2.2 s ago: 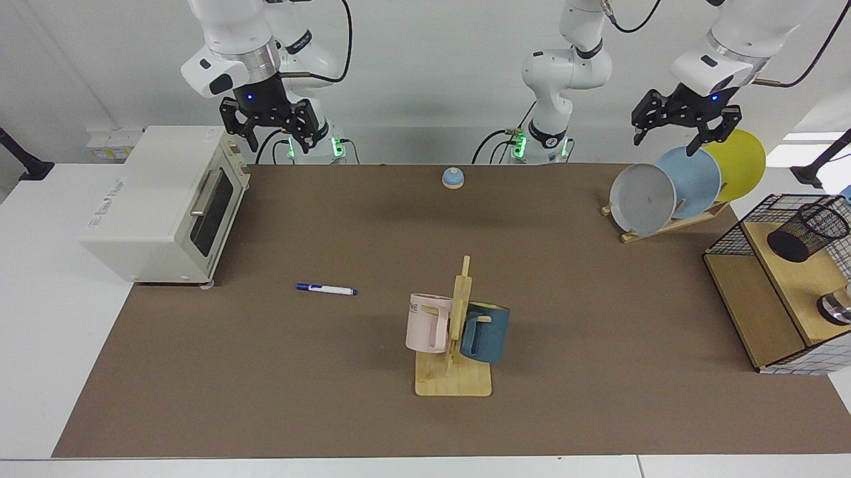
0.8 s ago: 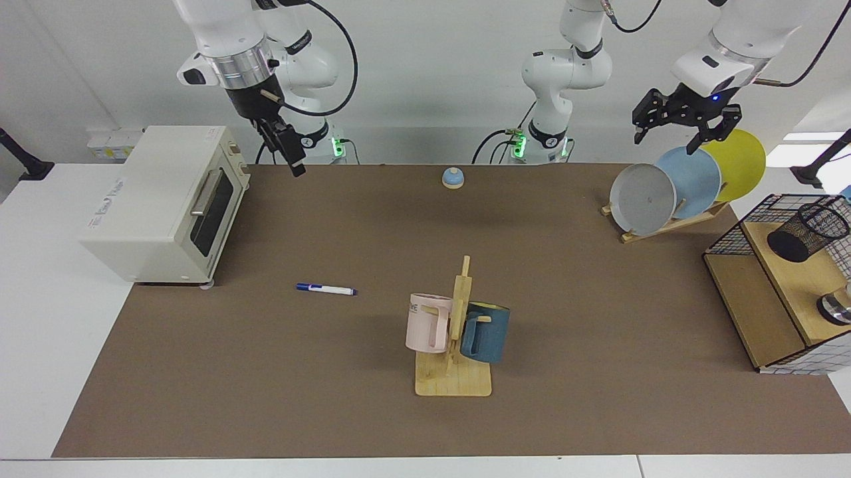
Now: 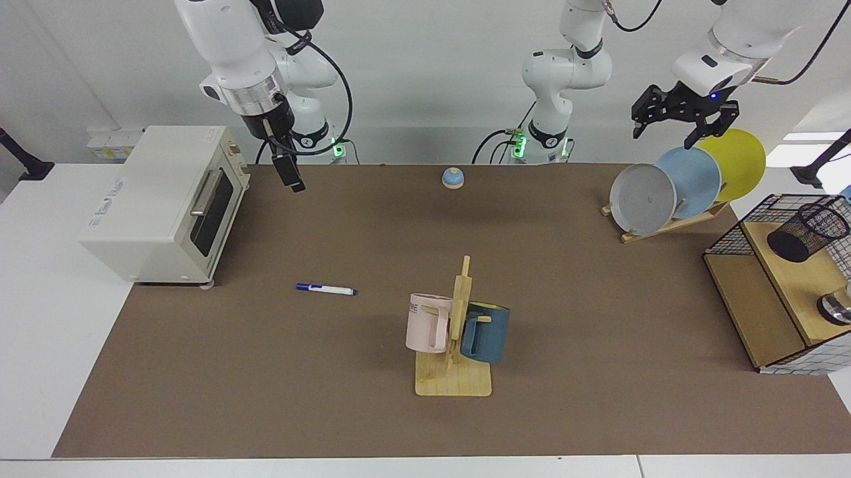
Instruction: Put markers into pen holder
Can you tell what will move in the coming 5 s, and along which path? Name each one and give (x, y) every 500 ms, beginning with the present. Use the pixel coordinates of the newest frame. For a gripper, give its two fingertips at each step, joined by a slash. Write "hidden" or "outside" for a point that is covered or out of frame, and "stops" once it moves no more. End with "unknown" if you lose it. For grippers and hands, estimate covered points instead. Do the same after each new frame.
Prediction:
white marker with blue cap: (326, 288) (326, 288) (326, 288) (326, 288) (326, 288) (326, 288) (326, 289) (324, 296) (319, 290) (304, 257) (305, 207)
robot's right gripper: (293, 157)/(300, 188) (300, 194)/(304, 228) (311, 232)/(313, 263) (319, 260)/(319, 291) (325, 278)/(324, 309) (325, 282)/(324, 311) (323, 283)/(323, 309) (321, 293)/(321, 302) (317, 294)/(317, 300) (300, 260)/(300, 265) (298, 204)/(298, 210)

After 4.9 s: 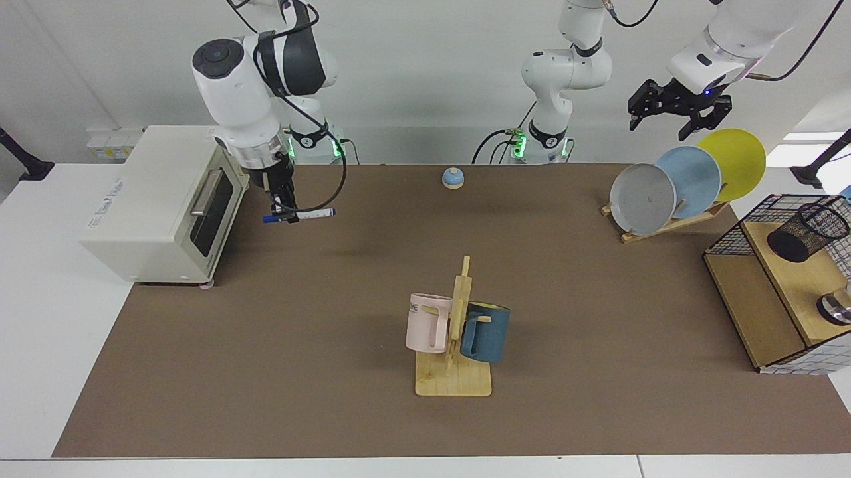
white marker with blue cap: (299, 215) (338, 175) (390, 153) (407, 147) (408, 147) (416, 146) (419, 150) stops
robot's left gripper: (633, 128)/(680, 137) (626, 127)/(671, 139) (599, 132)/(645, 150) (556, 138)/(593, 167) (525, 131)/(550, 161) (481, 131)/(496, 161) (441, 137)/(450, 167) (434, 137)/(443, 166) (433, 148)/(437, 164) (430, 150)/(433, 160) (430, 152)/(431, 158)
robot's right gripper: (295, 213)/(295, 219) (333, 175)/(334, 180) (388, 152)/(389, 157) (400, 149)/(401, 154) (400, 150)/(401, 155) (410, 148)/(411, 153) (413, 151)/(415, 155) stops

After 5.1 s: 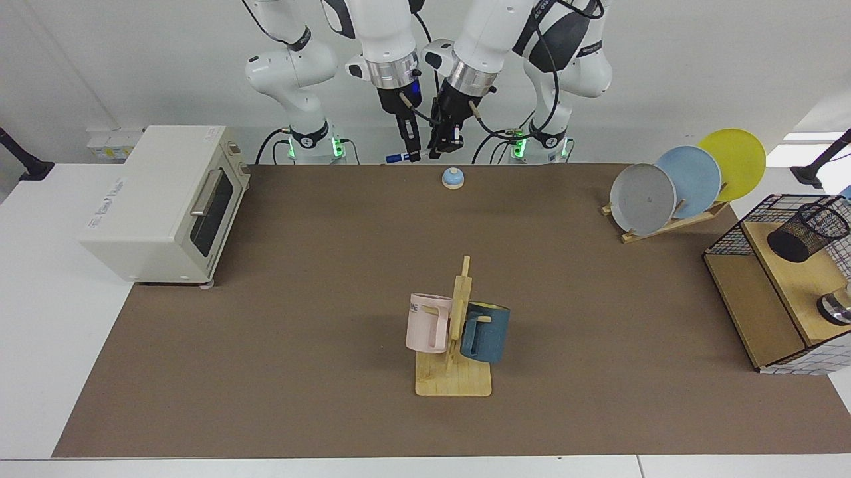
white marker with blue cap: (419, 153) (422, 156) (431, 165) (473, 182) (522, 185) (576, 175) (647, 163) (717, 149) (783, 132) (836, 121) hidden
robot's left gripper: (430, 153)/(432, 158) (432, 154)/(435, 160) (442, 160)/(445, 166) (483, 179)/(488, 184) (526, 176)/(531, 181) (589, 160)/(595, 164) (655, 146)/(663, 149) (743, 125)/(752, 128) (809, 104)/(819, 107) outside outside
robot's right gripper: (414, 153)/(416, 160) (404, 140)/(414, 165) (374, 140)/(397, 161) (332, 149)/(367, 162) (293, 151)/(336, 153) (273, 152)/(321, 150) (275, 151)/(324, 147) (275, 151)/(323, 147) (275, 150)/(323, 147) (264, 151)/(313, 151) (257, 149)/(305, 151)

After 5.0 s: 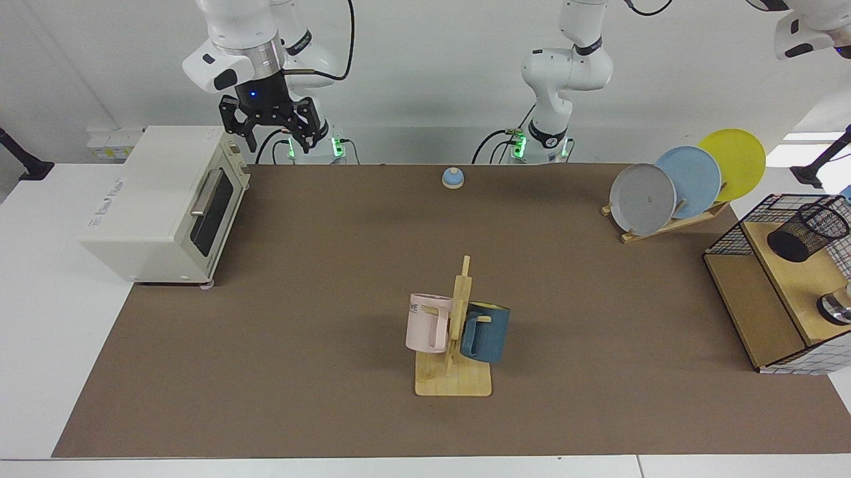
white marker with blue cap: hidden hidden hidden hidden (850, 206) (848, 210) (837, 210) (830, 214) (822, 218) (818, 221) (816, 223)
robot's left gripper: outside outside outside outside outside outside outside outside (845, 200)/(849, 206) (840, 205)/(845, 211) (838, 208)/(842, 214)

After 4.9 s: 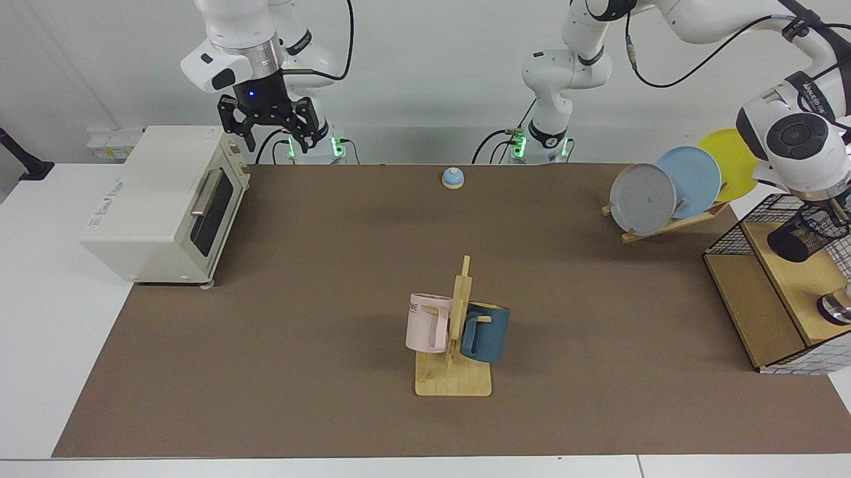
robot's left gripper: (837, 208)/(841, 214) (837, 208)/(841, 215) (834, 209)/(839, 216) (833, 207)/(840, 219) (838, 205)/(847, 218) (839, 190)/(850, 204) (831, 174)/outside (750, 161)/(786, 183) (637, 154)/(683, 171) (606, 152)/(653, 166) (625, 155)/(674, 167)

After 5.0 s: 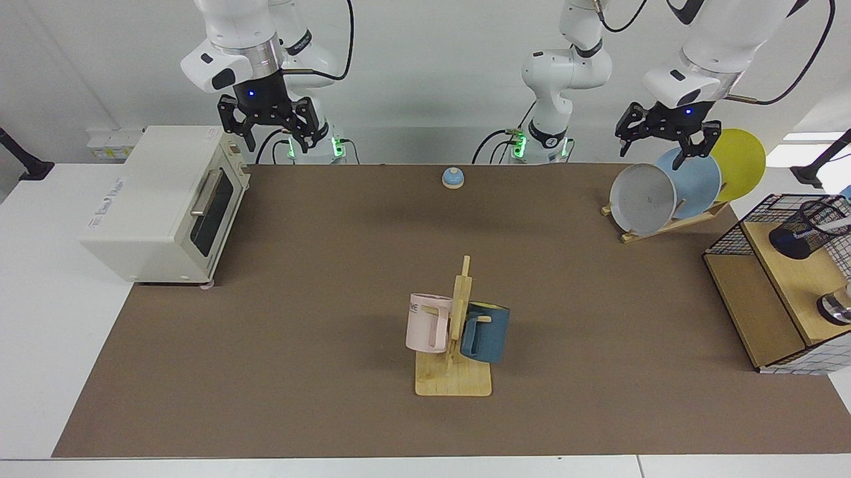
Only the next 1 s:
robot's left gripper: (622, 154)/(671, 166) (651, 151)/(701, 160) (660, 148)/(710, 156)

